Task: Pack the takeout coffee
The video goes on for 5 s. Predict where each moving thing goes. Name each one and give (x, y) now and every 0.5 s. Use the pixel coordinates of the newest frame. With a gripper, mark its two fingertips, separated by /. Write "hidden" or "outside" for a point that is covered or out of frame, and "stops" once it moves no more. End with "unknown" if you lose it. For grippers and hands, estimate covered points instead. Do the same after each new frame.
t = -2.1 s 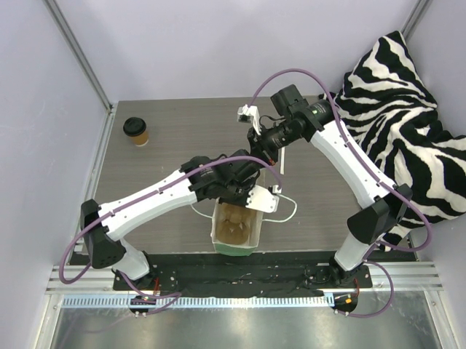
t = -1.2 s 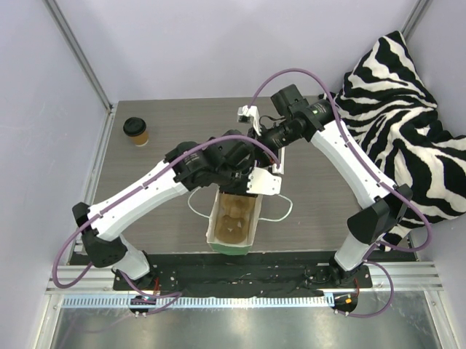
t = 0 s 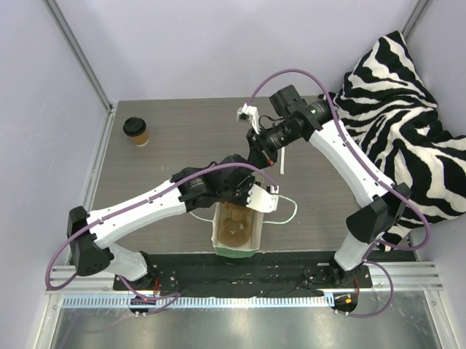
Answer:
green paper bag: (238, 213) (235, 214) (237, 213) (238, 213) (237, 212) (236, 211) (234, 212) (231, 204) (227, 197) (227, 200) (229, 195)
brown cardboard cup carrier: (235, 219) (232, 217) (234, 216) (236, 217) (235, 215) (233, 214) (234, 214) (234, 205) (230, 201) (229, 201) (231, 198)
robot's left gripper: (244, 186)/(243, 189) (244, 186)/(244, 187) (244, 192)/(243, 195) (242, 176)/(241, 184) (237, 204)/(237, 205) (239, 210)/(239, 210) (245, 198)/(245, 199) (238, 180)/(238, 180) (237, 190)/(237, 190) (235, 195)/(235, 195) (234, 189)/(234, 189)
robot's right gripper: (245, 172)/(245, 171) (245, 174)/(245, 174) (245, 174)/(245, 174) (245, 171)/(245, 171) (245, 171)/(245, 171) (246, 173)/(246, 172) (247, 170)/(247, 170) (249, 164)/(249, 164) (250, 160)/(251, 160) stops

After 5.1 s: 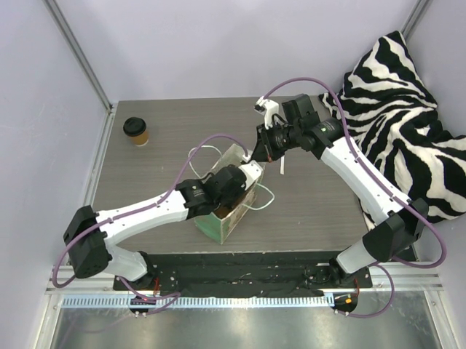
green paper bag: (229, 194) (231, 193) (232, 192) (235, 190) (235, 189) (234, 188) (233, 185) (235, 189) (232, 187) (231, 183) (232, 180)
brown cardboard cup carrier: (232, 197) (233, 196) (234, 194) (236, 191) (236, 191) (237, 192) (237, 187) (235, 191) (233, 188) (233, 186) (233, 185)
robot's left gripper: (233, 191)/(233, 191) (224, 199)/(224, 199) (223, 202)/(223, 202) (219, 209)/(219, 209) (221, 211)/(221, 211) (233, 189)/(234, 190) (226, 152)/(245, 176) (211, 137)/(236, 160) (227, 149)/(234, 159) (246, 167)/(247, 170) (247, 177)/(247, 177)
robot's right gripper: (253, 159)/(253, 159) (254, 158)/(254, 157) (255, 157)/(255, 157) (257, 156)/(257, 156) (258, 154)/(259, 154) (259, 157)/(259, 157) (262, 157)/(262, 157) (259, 159)/(259, 159) (255, 148)/(255, 148) stops

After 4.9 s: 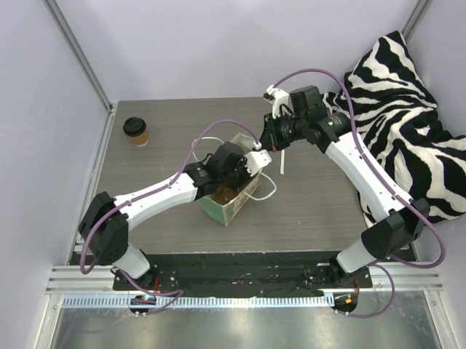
green paper bag: (232, 180) (234, 182) (234, 181) (234, 179) (236, 175) (238, 171) (240, 170) (240, 169) stops
brown cardboard cup carrier: (233, 185) (234, 185) (234, 183) (235, 180) (236, 177) (238, 173) (240, 172) stops
robot's left gripper: (246, 176)/(247, 177) (244, 177)/(245, 177) (239, 177)/(239, 178) (235, 176)/(235, 176) (237, 175)/(238, 175) (242, 160)/(243, 162) (239, 171)/(239, 171) (226, 188)/(226, 188) (226, 190)/(226, 190) (235, 173)/(235, 173) (225, 183)/(225, 183)
robot's right gripper: (257, 148)/(257, 148) (261, 149)/(261, 149) (262, 148)/(263, 148) (263, 143)/(263, 143) (267, 142)/(267, 142) (267, 138)/(267, 138) (268, 137)/(268, 137) (269, 137)/(269, 136) stops

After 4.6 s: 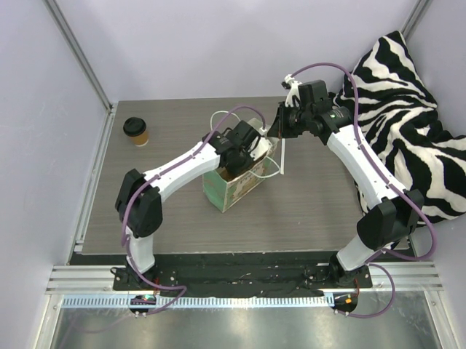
green paper bag: (239, 167) (239, 167) (239, 165) (235, 165) (245, 176) (243, 181) stops
brown cardboard cup carrier: (239, 169) (239, 169) (239, 169) (237, 169) (243, 173) (241, 181) stops
robot's left gripper: (235, 170)/(235, 170) (223, 186)/(223, 187) (231, 169)/(232, 171) (233, 129)/(248, 146) (225, 103)/(249, 127) (184, 94)/(212, 102) (203, 119)/(222, 129) (215, 127)/(231, 141) (215, 132)/(232, 145) (223, 128)/(241, 137) (234, 138)/(234, 138)
robot's right gripper: (270, 134)/(270, 134) (270, 134)/(270, 134) (270, 133)/(270, 133) (266, 135)/(266, 135) (267, 141)/(267, 141) (262, 142)/(262, 142) (262, 143)/(262, 143) (262, 138)/(262, 137) (259, 139)/(259, 139) (256, 141)/(256, 140) (254, 140)/(256, 133)

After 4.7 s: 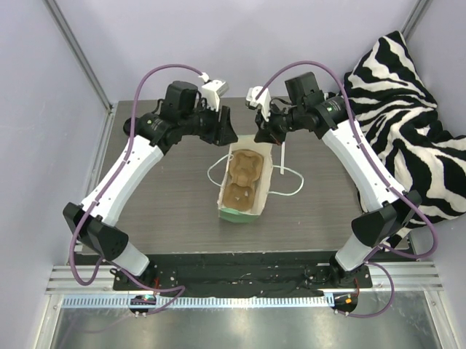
robot's left gripper: (228, 134)/(238, 138) (233, 139)/(233, 139) (233, 138)/(233, 138) (234, 138)/(234, 138) (231, 138)/(231, 138) (232, 140)/(232, 140) (232, 141)/(232, 141) (233, 140)/(235, 140) (134, 87)/(158, 84) (125, 121)/(147, 120) (125, 125)/(147, 125)
robot's right gripper: (255, 139)/(256, 139) (252, 141)/(258, 123) (239, 158)/(239, 146) (248, 170)/(249, 159) (247, 170)/(247, 159) (240, 167)/(241, 152) (248, 135)/(256, 114) (250, 140)/(251, 138) (255, 138)/(255, 138) stops

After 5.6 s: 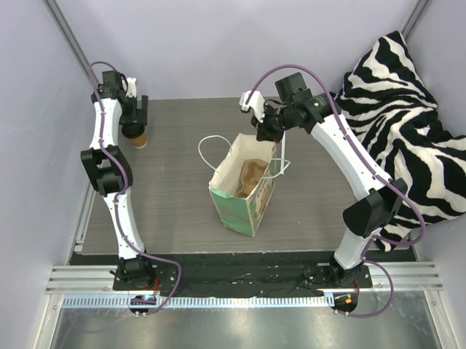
coffee cup with black lid: (135, 134) (135, 134) (135, 134) (134, 135) (142, 143) (157, 157) (163, 164) stops
robot's left gripper: (124, 123)/(146, 124) (122, 124)/(144, 124) (122, 127)/(144, 126) (124, 129)/(143, 127) (132, 139)/(150, 134) (150, 157)/(167, 154) (152, 158)/(171, 158) (144, 141)/(166, 142) (148, 153)/(172, 155) (150, 154)/(173, 156) (150, 157)/(172, 158)

